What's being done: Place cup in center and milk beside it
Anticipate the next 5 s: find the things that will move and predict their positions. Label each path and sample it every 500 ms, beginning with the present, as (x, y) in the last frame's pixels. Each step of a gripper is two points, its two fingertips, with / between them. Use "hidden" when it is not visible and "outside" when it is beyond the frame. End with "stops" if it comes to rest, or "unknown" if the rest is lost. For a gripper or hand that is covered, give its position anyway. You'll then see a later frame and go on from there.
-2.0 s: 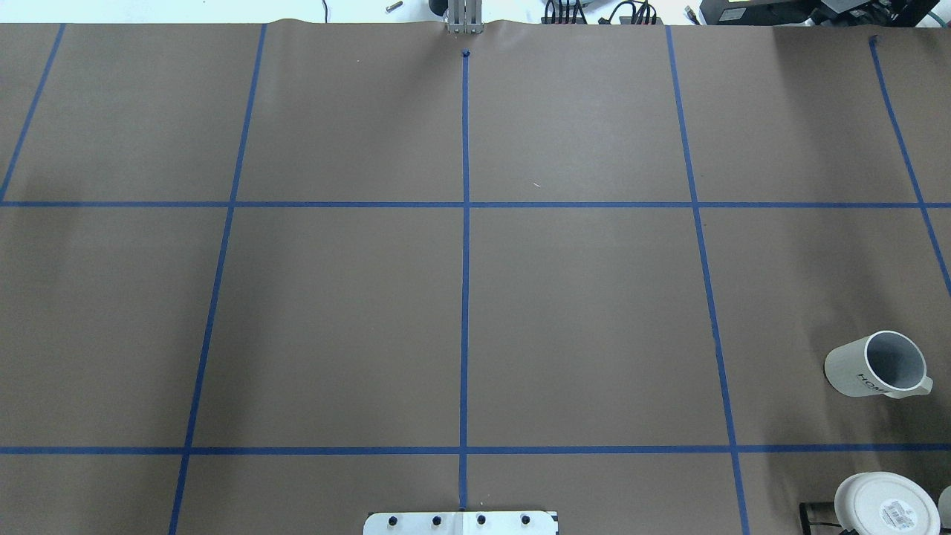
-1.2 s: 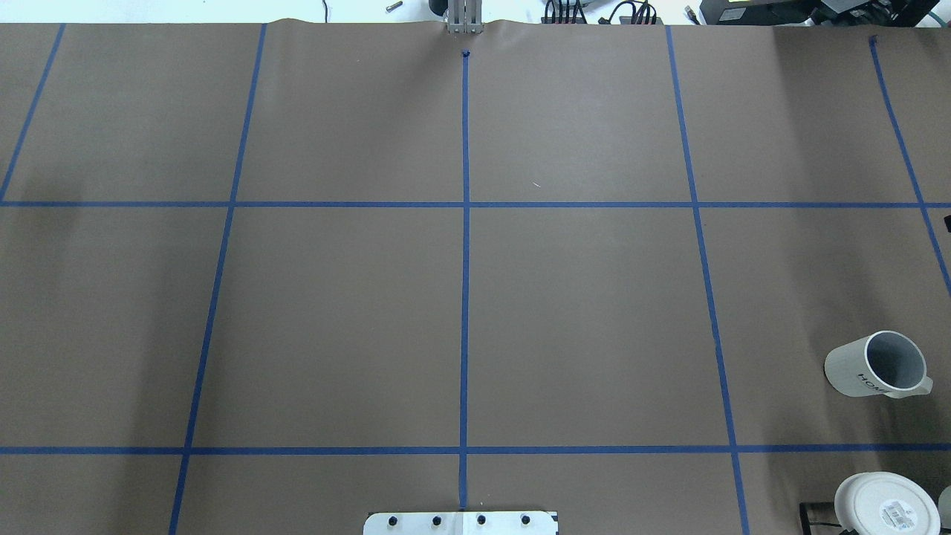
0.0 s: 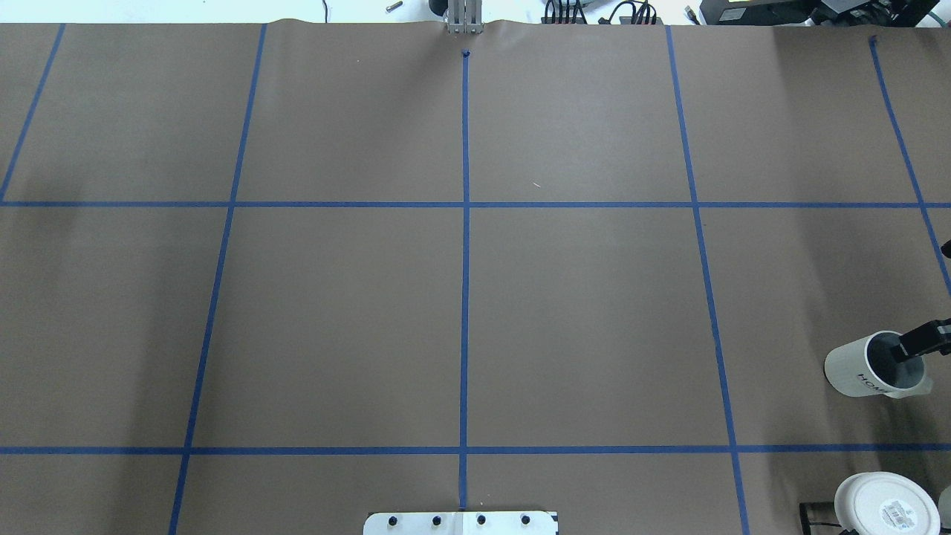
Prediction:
white mug: (877, 366) (868, 360) (808, 323) (603, 259) (484, 225) (463, 218) stops
robot's right gripper: (893, 352)/(938, 345) (896, 353)/(907, 351) (800, 296)/(802, 296) (581, 239)/(584, 240) (492, 215)/(494, 215) (456, 197)/(485, 206) (462, 181)/(517, 200) (475, 186)/(530, 205) (481, 189)/(537, 208) (492, 195)/(548, 214) (519, 209)/(575, 228)

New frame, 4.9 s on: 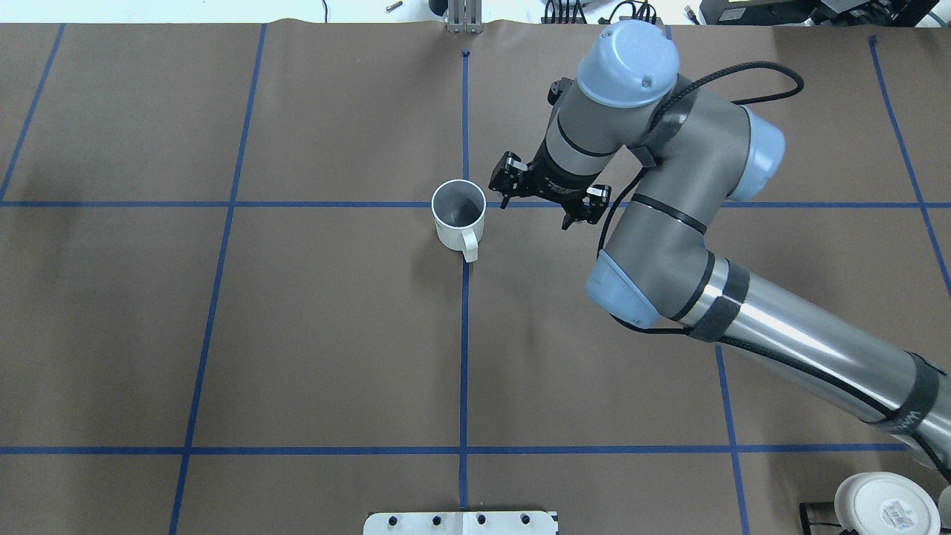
blue and white milk carton: hidden hidden hidden hidden (12, 193) (111, 176) (307, 196) (374, 209) (380, 216) stops
robot's left gripper: outside outside outside outside outside (161, 143)/(196, 145) (317, 164)/(348, 166) (348, 174)/(378, 176) (307, 170)/(372, 174) (108, 160)/(180, 175) outside
robot's right gripper: (507, 203)/(563, 222) (543, 219)/(599, 238) (555, 214)/(612, 234) (562, 216)/(620, 236) (593, 223)/(651, 243) (658, 233)/(717, 252) (694, 243)/(754, 257) (710, 244)/(771, 259) (749, 248)/(812, 259) (836, 236)/(901, 240) (917, 236)/outside

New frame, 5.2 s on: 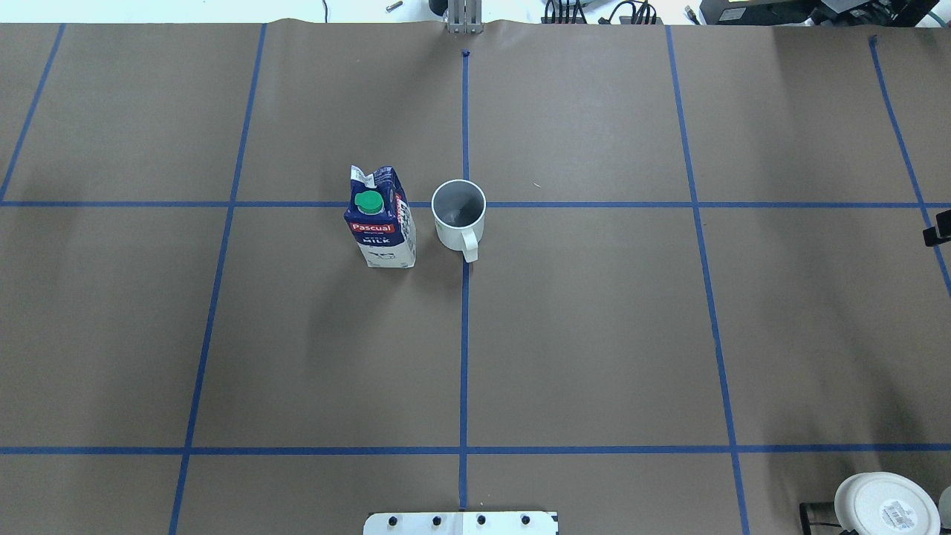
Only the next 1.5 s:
robot's right gripper: (925, 238)/outside (923, 238)/outside (941, 234)/outside (943, 211)/outside

